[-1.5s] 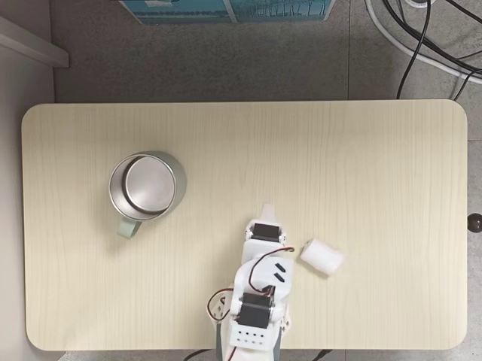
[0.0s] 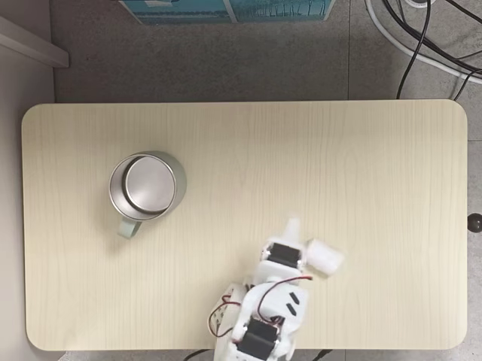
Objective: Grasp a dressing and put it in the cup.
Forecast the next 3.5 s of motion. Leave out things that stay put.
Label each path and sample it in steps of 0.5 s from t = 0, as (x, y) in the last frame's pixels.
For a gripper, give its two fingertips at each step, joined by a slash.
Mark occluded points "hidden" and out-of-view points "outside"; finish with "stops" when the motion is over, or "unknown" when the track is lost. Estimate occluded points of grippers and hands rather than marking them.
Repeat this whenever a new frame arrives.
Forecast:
white gauze dressing roll: (322, 256) (322, 256) (322, 256) (323, 263) (329, 262) (325, 237) (260, 181) hidden
white robot gripper: (294, 219)/(293, 223) (302, 231)/(302, 248) (310, 244)/(311, 273) (317, 253)/(314, 278) (328, 252)/(320, 273) (324, 227)/(317, 249) (238, 176)/(235, 195) (161, 190)/(145, 204)

